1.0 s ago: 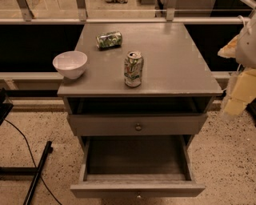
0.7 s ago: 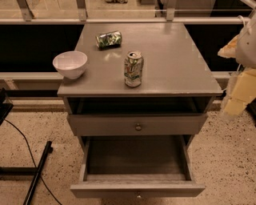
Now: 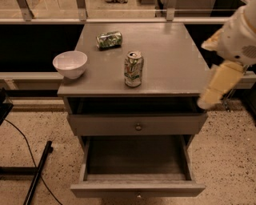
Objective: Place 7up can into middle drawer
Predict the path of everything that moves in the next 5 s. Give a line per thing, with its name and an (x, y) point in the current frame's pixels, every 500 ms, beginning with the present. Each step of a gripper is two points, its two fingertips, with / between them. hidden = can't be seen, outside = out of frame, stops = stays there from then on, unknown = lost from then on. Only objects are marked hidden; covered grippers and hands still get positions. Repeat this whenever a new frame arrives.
silver and green 7up can: (134, 69) (134, 69) (134, 69) (134, 69) (133, 68) (130, 67) (132, 78) (138, 94) (144, 106) (154, 128) (158, 137)
robot gripper with yellow fingers: (202, 105)/(202, 46) (168, 85)/(175, 35) (146, 76)/(158, 36) (133, 76)/(146, 45) (126, 68)/(134, 51) (124, 67)/(129, 50) (128, 80)/(129, 62) (134, 99)/(132, 78) (141, 112)/(137, 91) (150, 135)/(147, 113) (153, 144)/(151, 123)

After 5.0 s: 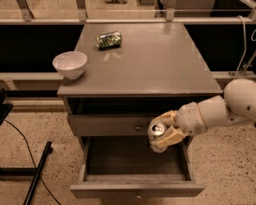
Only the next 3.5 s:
silver and green 7up can: (158, 137) (157, 147) (156, 155) (156, 161) (156, 168) (156, 168) (156, 164) (156, 161)
robot gripper with yellow fingers: (153, 144)/(151, 123) (151, 154)/(152, 134) (151, 161)/(153, 142) (152, 167)/(153, 150) (153, 173)/(154, 157) (152, 173)/(153, 157) (155, 178)/(156, 152) (158, 185)/(158, 147)

